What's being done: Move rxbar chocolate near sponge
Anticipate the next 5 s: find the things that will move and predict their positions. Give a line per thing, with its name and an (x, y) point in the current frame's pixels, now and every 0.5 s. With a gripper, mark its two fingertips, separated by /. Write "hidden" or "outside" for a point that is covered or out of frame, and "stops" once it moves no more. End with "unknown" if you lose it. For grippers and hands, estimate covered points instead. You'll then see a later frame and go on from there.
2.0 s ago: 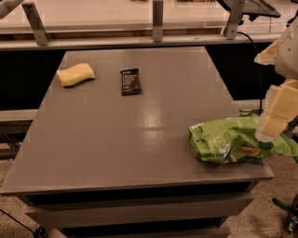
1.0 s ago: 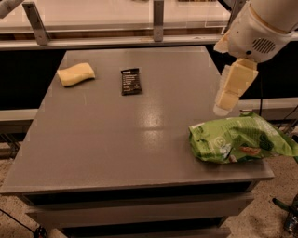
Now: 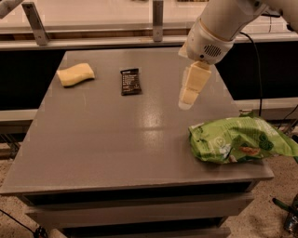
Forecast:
green chip bag: (240, 139) (240, 139) (240, 139) (240, 139) (240, 139) (240, 139) (240, 139) (240, 139) (240, 139) (237, 138) (233, 138)
robot gripper with yellow fingers: (183, 107)/(179, 53) (177, 102)/(174, 53) (171, 97)/(168, 53) (165, 92)/(161, 53) (159, 90)/(156, 53) (155, 89)/(152, 54) (152, 88)/(148, 54) (146, 90)/(142, 57) (139, 91)/(136, 59) (139, 94)/(133, 60) (139, 97)/(129, 61)

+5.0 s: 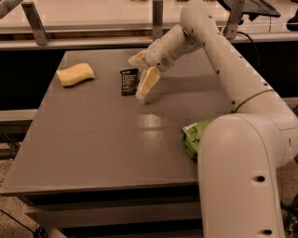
black chocolate rxbar: (131, 82) (131, 84) (130, 85) (135, 85) (140, 84) (142, 84) (138, 82) (132, 83) (124, 79) (115, 74) (109, 73)
green chip bag: (233, 138) (231, 136) (229, 135) (229, 135) (229, 135) (229, 135) (229, 135) (229, 135) (229, 135) (227, 135) (223, 134)
robot gripper with yellow fingers: (139, 97)/(129, 61) (136, 96)/(129, 67) (132, 94)/(128, 74) (136, 87)/(133, 72) (140, 80)/(138, 70) (142, 75)/(140, 68) (139, 73)/(137, 67) (133, 74)/(132, 67) (125, 71)/(124, 64) (116, 67)/(115, 60) (108, 65)/(108, 58)

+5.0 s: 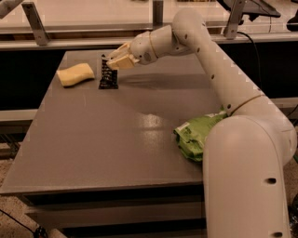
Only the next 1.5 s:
black chocolate rxbar: (109, 73) (106, 76) (107, 82) (109, 85)
green chip bag: (223, 134) (213, 130) (210, 129) (210, 129)
robot gripper with yellow fingers: (108, 65)/(108, 58) (105, 68)/(105, 59) (105, 77)/(105, 51) (108, 82)/(107, 40)

